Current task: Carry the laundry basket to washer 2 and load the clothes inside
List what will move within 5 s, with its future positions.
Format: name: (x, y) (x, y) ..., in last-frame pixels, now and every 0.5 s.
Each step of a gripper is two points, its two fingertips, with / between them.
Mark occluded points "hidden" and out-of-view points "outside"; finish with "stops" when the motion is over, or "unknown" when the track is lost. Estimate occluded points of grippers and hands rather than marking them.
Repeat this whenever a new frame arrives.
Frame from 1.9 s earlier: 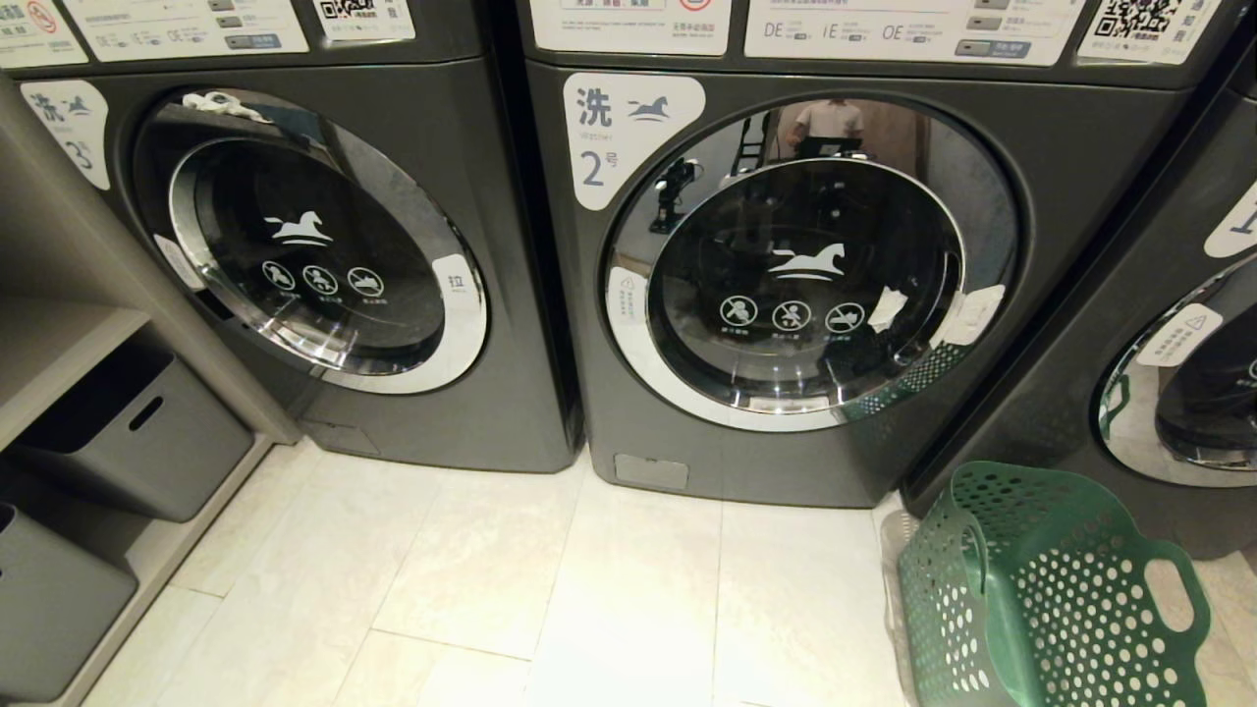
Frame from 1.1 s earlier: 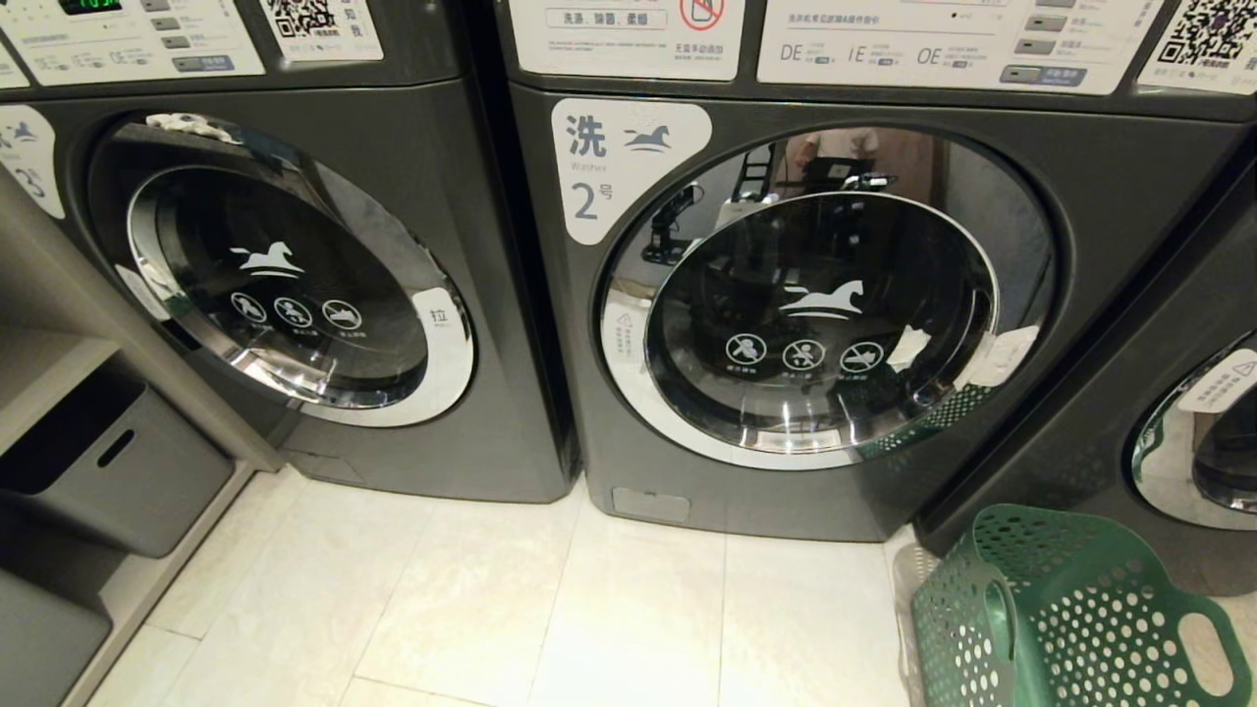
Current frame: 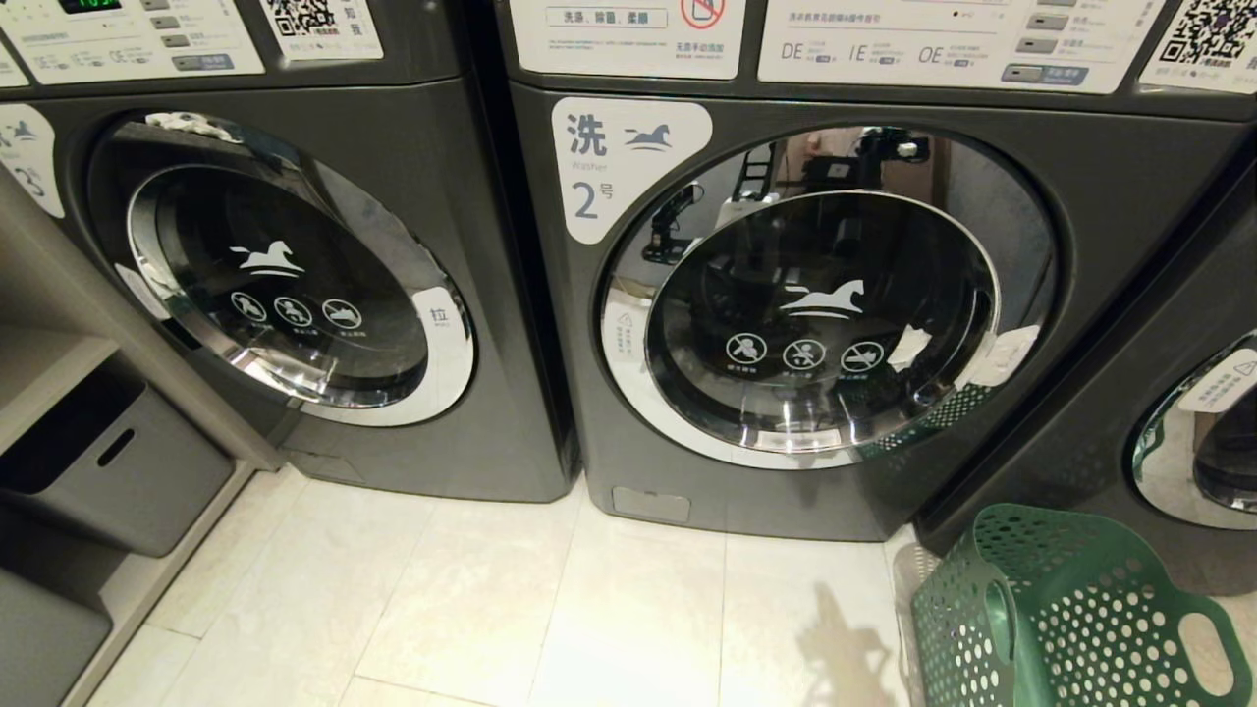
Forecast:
robot's right gripper: outside outside (1196, 251)/(1202, 250) (1147, 241)/(1152, 240) (1128, 236)/(1133, 235) (1119, 218)/(1123, 217) (1093, 85)/(1097, 85) (1106, 54)/(1110, 55) (1106, 77)/(1110, 76) (1082, 54)/(1087, 53) (1064, 42)/(1068, 42)

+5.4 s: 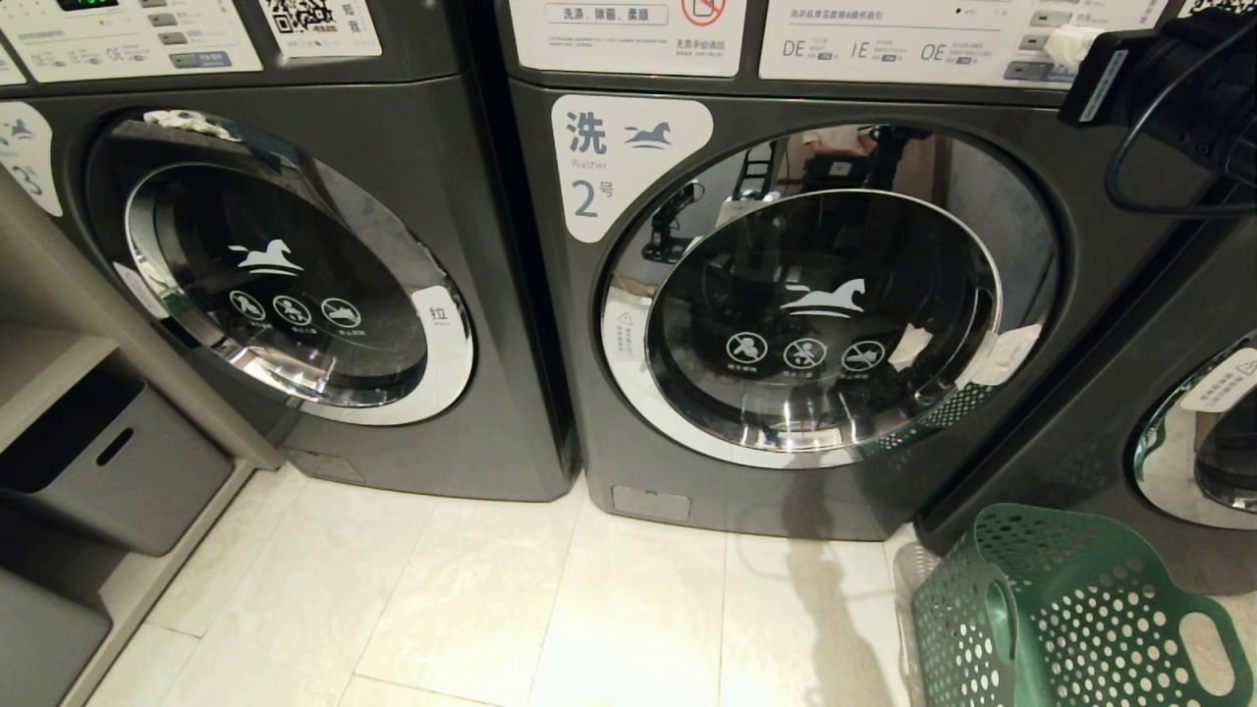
robot's right gripper: (1056, 41)/(1060, 41) (1038, 42)/(1042, 42) (1044, 80)/(1048, 79) (1068, 54)/(1073, 54) (1059, 17)/(1063, 17) (1031, 12)/(1035, 11) (1026, 61)/(1030, 61) (1033, 71)/(1037, 71) (1027, 73)/(1031, 73) (1019, 69)/(1023, 69) (1023, 85)/(1027, 85)

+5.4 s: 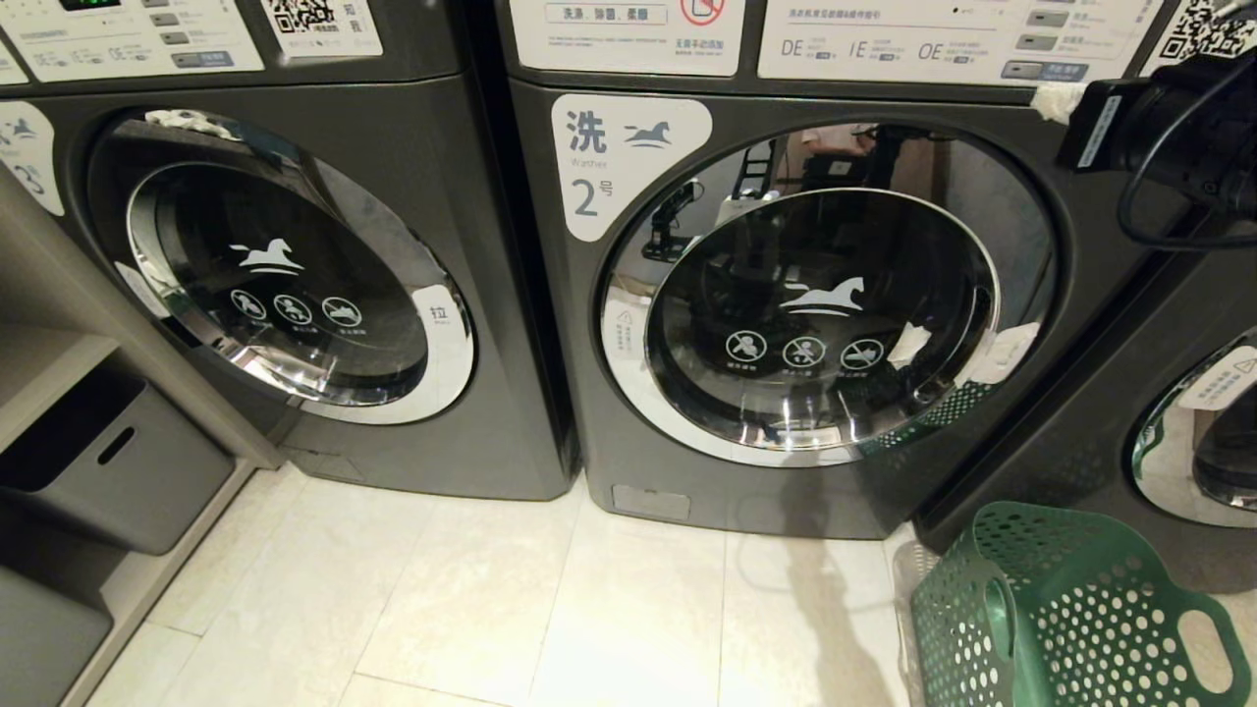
robot's right gripper: (1039, 96)/(1043, 96) (1042, 85)/(1046, 85) (1028, 79)/(1032, 79) (1013, 75)/(1018, 75) (1019, 103)/(1023, 103) (1031, 164)/(1035, 164) (1092, 483)/(1096, 482) outside outside outside outside

